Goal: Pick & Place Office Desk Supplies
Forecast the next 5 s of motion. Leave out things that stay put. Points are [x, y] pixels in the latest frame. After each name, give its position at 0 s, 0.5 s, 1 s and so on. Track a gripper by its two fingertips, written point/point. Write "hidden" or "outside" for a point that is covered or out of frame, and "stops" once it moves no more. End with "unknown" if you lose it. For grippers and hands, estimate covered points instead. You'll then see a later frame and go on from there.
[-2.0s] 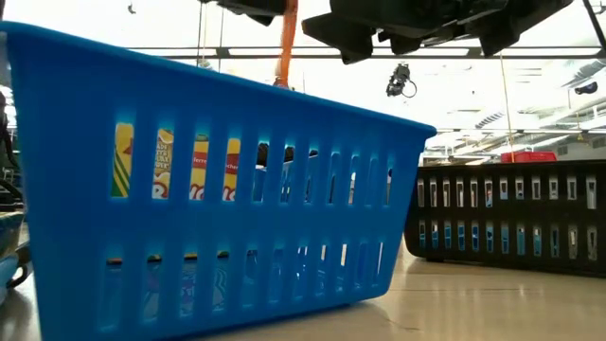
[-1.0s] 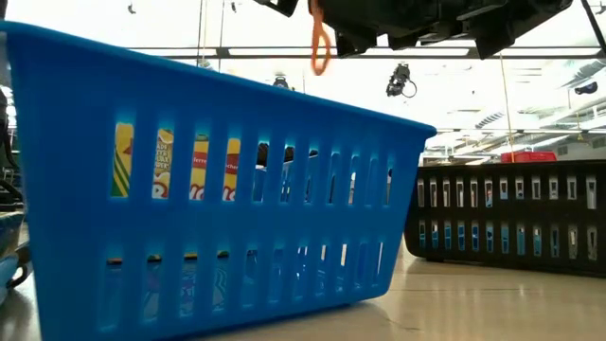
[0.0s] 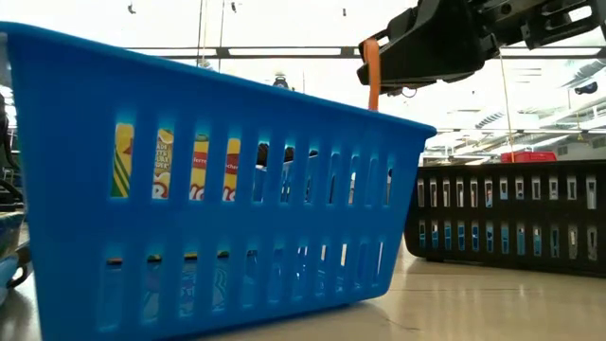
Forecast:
orange lanyard strap: [372, 75] [428, 94] [485, 164] [514, 166] [544, 168] [551, 214] [554, 234] stops
left gripper: outside [213, 30]/[205, 28] [227, 87]/[218, 83] [220, 92]/[211, 88] [213, 97]/[204, 93] [211, 98]/[202, 94] [187, 100]/[179, 96] [150, 104]/[142, 99] [144, 136]/[136, 131] [147, 175]/[137, 170] [142, 185]/[133, 180]
right gripper: [360, 45]/[359, 75] [398, 80]/[408, 86] [481, 152]/[492, 164] [479, 160]/[516, 161] [476, 169]/[540, 157] [488, 168]/[553, 161] [453, 156]/[506, 155] [385, 137]/[419, 143] [354, 165]/[384, 171] [333, 204]/[362, 210] [317, 207]/[346, 216]

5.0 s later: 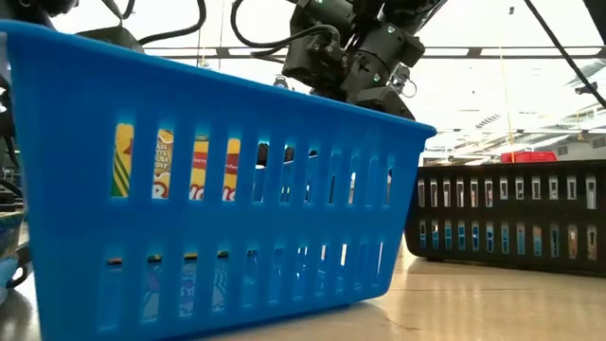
blue coil keychain: hidden hidden hidden hidden hidden hidden [241, 90] [231, 77] [214, 55] [197, 33] [148, 28]
left gripper: [142, 185]/[133, 180] [144, 187]/[134, 182] [144, 188]/[134, 183] [144, 189]/[134, 185] [144, 188]/[135, 183] [147, 175]/[137, 170] [173, 110]/[164, 102] [187, 80]/[179, 73] [192, 56]/[184, 53] [197, 31]/[190, 32] [98, 46]/[98, 42]
right gripper: [317, 207]/[346, 216] [322, 208]/[352, 216] [301, 223]/[331, 232] [289, 237]/[317, 244] [294, 231]/[304, 235] [284, 157]/[294, 161] [253, 97]/[261, 100] [241, 65]/[253, 67] [233, 36]/[251, 37] [224, 6]/[249, 6] outside

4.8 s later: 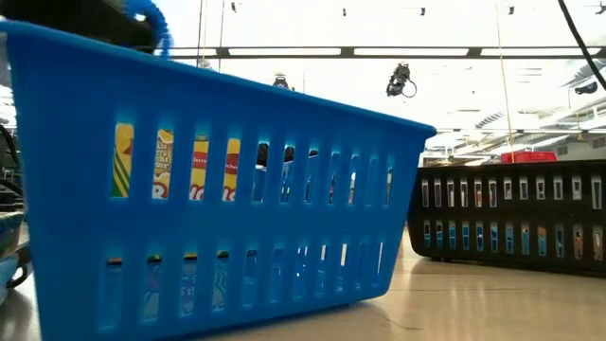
left gripper: [156, 36]/[151, 32] [9, 62]/[17, 57] outside outside outside outside outside outside outside outside outside
right gripper: outside outside outside [267, 101]/[282, 105] [272, 149]/[290, 154] [282, 223]/[305, 229] [284, 235]/[305, 241] [282, 246]/[291, 249] [263, 184]/[271, 187] [244, 121]/[251, 125] [232, 83]/[240, 87]

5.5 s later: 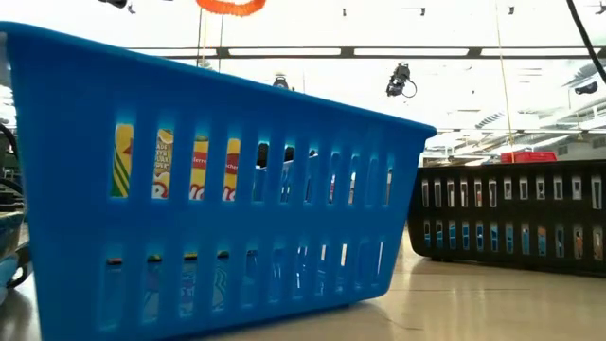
orange coil keychain: [231, 3] [241, 4] [248, 7] [247, 10] [239, 11] [221, 10] [200, 13] [153, 11] hidden hidden hidden
left gripper: outside outside [244, 22]/[234, 11] [245, 19]/[238, 13] [251, 17]/[244, 12] [241, 11]/[236, 7] [220, 9]/[215, 6] [171, 6]/[166, 3] outside outside outside
right gripper: outside outside outside [252, 2]/[259, 4] outside outside outside outside [447, 11]/[451, 18] [456, 8]/[460, 16] [458, 8]/[462, 15]

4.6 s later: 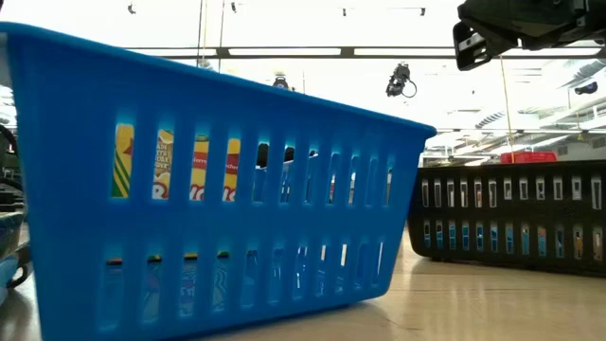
left gripper: outside outside outside outside [133, 50]/[126, 47] [44, 91]/[37, 87] [20, 103]/[13, 99] [23, 108]/[14, 103] [21, 112]/[11, 107] [22, 128]/[8, 123] [26, 152]/[6, 147]
right gripper: [458, 8]/[462, 15] [458, 8]/[462, 15] [453, 24]/[457, 31] [448, 41]/[451, 47] [443, 58]/[446, 63] [427, 69]/[430, 75] [419, 64]/[422, 71] [418, 63]/[420, 70] stops

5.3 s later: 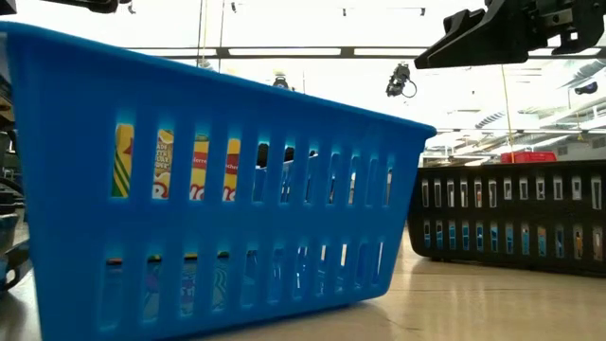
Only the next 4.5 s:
yellow container: hidden hidden [3, 246] [3, 246] [11, 251] [16, 253] [15, 248] stops
orange looped band: hidden hidden hidden hidden [11, 207] [11, 205] [10, 167] [9, 139] [104, 70] hidden
left gripper: [28, 166]/[5, 161] outside outside outside outside outside [13, 95]/[6, 93] [13, 90]/[6, 88] outside outside
right gripper: [414, 62]/[417, 67] [413, 59]/[415, 64] [413, 57]/[415, 63] [413, 57]/[415, 63] [412, 55]/[414, 61] [411, 53]/[414, 60] [411, 52]/[414, 59] [413, 48]/[415, 54] [404, 20]/[406, 28] [392, 2]/[397, 5]

